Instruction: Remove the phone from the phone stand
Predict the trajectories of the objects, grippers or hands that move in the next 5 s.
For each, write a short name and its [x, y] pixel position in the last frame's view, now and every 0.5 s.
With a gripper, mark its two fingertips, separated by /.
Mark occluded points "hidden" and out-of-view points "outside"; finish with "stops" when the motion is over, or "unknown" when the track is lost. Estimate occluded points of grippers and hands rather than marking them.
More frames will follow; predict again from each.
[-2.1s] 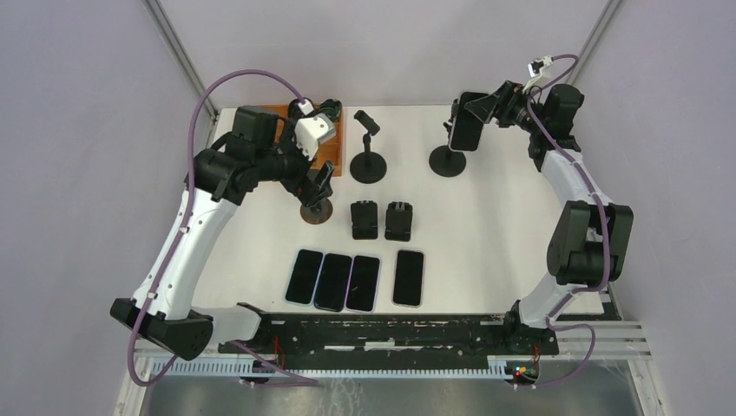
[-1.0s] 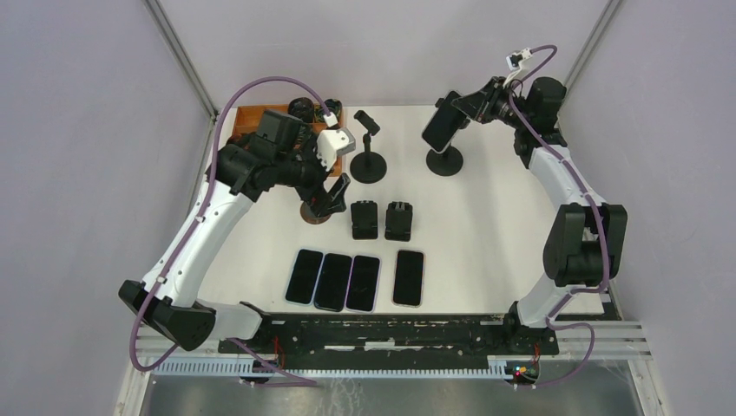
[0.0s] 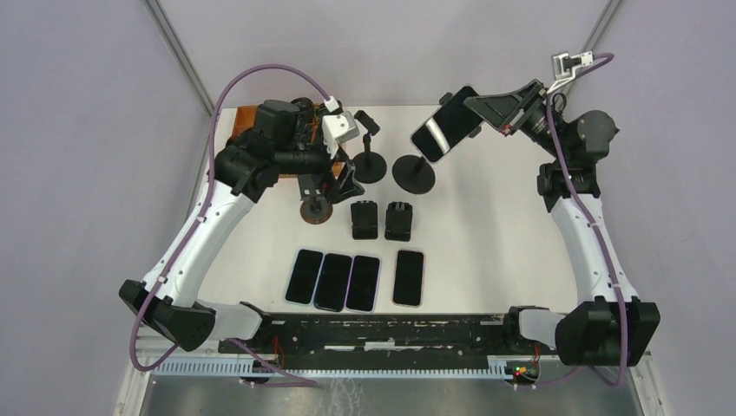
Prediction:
black smartphone: [447, 124] [406, 168] [385, 196] [371, 212] [369, 227] [362, 239] [355, 247] [359, 244] [364, 239] [383, 203] [410, 172]
black round-base phone stand: [428, 152] [386, 197] [362, 225] [345, 239] [337, 245] [328, 253] [323, 257] [327, 250] [331, 243] [314, 261] [310, 259]
robot's left gripper: [350, 160]/[364, 190] [366, 157]/[373, 190] [372, 175]/[370, 208] [367, 197]/[364, 213] [363, 207]/[361, 217] [352, 224]/[350, 234] [351, 226]/[348, 237] [349, 228]/[346, 239] [355, 221]/[352, 232] [343, 242]/[340, 253] [341, 240]/[338, 250]
robot's right gripper: [467, 98]/[468, 98] [419, 138]/[418, 138] [394, 163]/[393, 161] [369, 178]/[368, 176] [365, 191]/[364, 188] [375, 210]/[367, 191] [361, 223]/[358, 218] [358, 220]/[355, 216] [365, 208]/[362, 205] [391, 169]/[389, 164] [412, 140]/[413, 137]

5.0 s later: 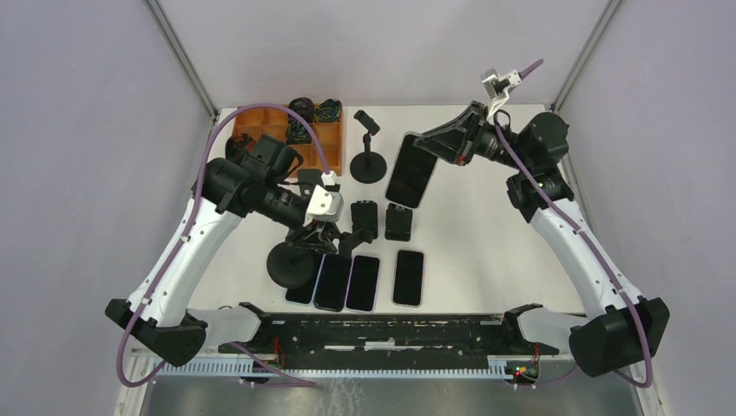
black smartphone: [412, 170] [439, 240] [441, 266] stops
black round-base phone stand: [309, 259] [307, 253] [307, 251] [308, 249] [309, 248] [310, 248] [312, 248] [312, 248] [317, 246] [338, 234] [372, 184]
robot's left gripper: [341, 239]/[338, 250] [340, 235]/[337, 246] [340, 234]/[338, 245] [341, 232]/[338, 243] [342, 230]/[339, 241] [344, 229]/[341, 240] [344, 229]/[341, 240] [342, 231]/[340, 242] [346, 224]/[344, 235] [348, 203]/[342, 243] [327, 156]/[344, 193]
robot's right gripper: [415, 140]/[416, 137] [437, 218]/[440, 217] [432, 240]/[434, 240] [431, 220]/[455, 221] [395, 198]/[409, 179] [362, 248]/[358, 216] [352, 250]/[348, 232] [349, 243]/[348, 232] [344, 247]/[342, 234] [345, 220]/[345, 211] [384, 166]/[387, 158]

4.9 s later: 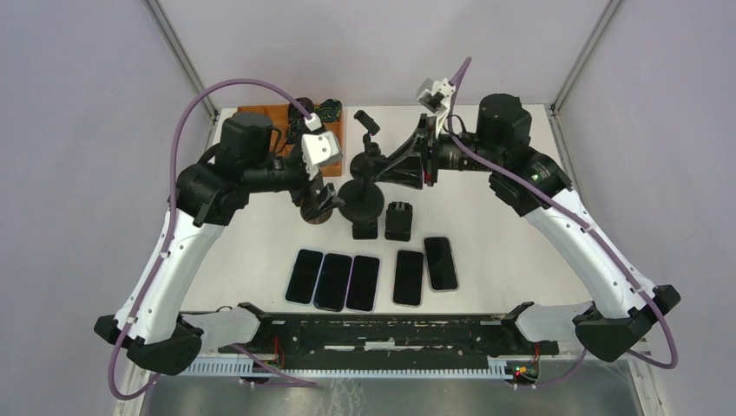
black round-base phone stand: [363, 191] [417, 154] [435, 147] stops
robot's left gripper: [332, 164]/[345, 201] [313, 149]/[338, 179] [304, 148]/[331, 174] [304, 146]/[332, 169] [294, 140]/[323, 160] [271, 167]/[300, 179] [270, 195]/[298, 204] [262, 193]/[290, 197] [267, 209]/[295, 211] [263, 193]/[292, 194] [264, 194]/[293, 195]
robot's right gripper: [378, 172]/[381, 164] [415, 127]/[422, 123] [424, 124]/[431, 121] [422, 125]/[436, 121] [436, 123]/[464, 113] [474, 169]/[510, 167] [510, 225]/[545, 233] [519, 220]/[553, 233] [528, 204]/[560, 222] [505, 202]/[540, 208] [503, 200]/[539, 205]

